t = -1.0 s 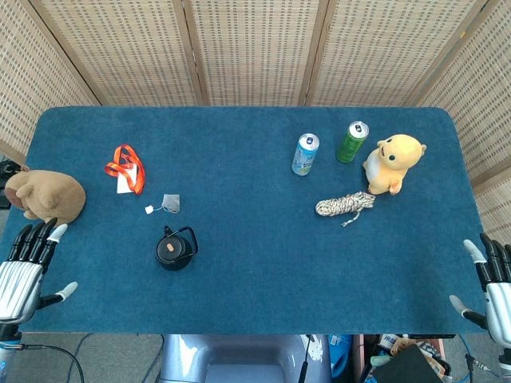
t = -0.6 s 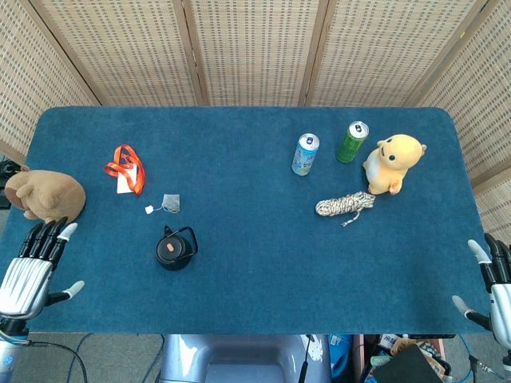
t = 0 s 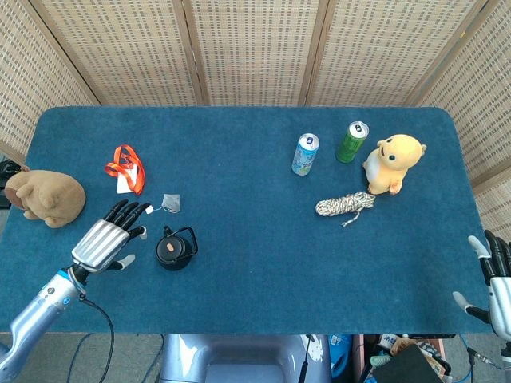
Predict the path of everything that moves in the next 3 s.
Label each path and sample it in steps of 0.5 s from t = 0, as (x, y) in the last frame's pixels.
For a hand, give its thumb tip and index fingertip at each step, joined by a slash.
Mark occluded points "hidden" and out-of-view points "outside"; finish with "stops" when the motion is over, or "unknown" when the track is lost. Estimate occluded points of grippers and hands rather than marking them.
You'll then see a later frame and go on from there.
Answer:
black teapot lid: (169, 249) (169, 249) (169, 249) (169, 250) (168, 247) (129, 240) (131, 251)
left robot hand: (133, 256)/(144, 237) (153, 251)/(162, 239) (164, 253)/(172, 243) (166, 252)/(171, 245) (165, 249)/(169, 243) (128, 242)/(131, 235) (130, 252)/(133, 246)

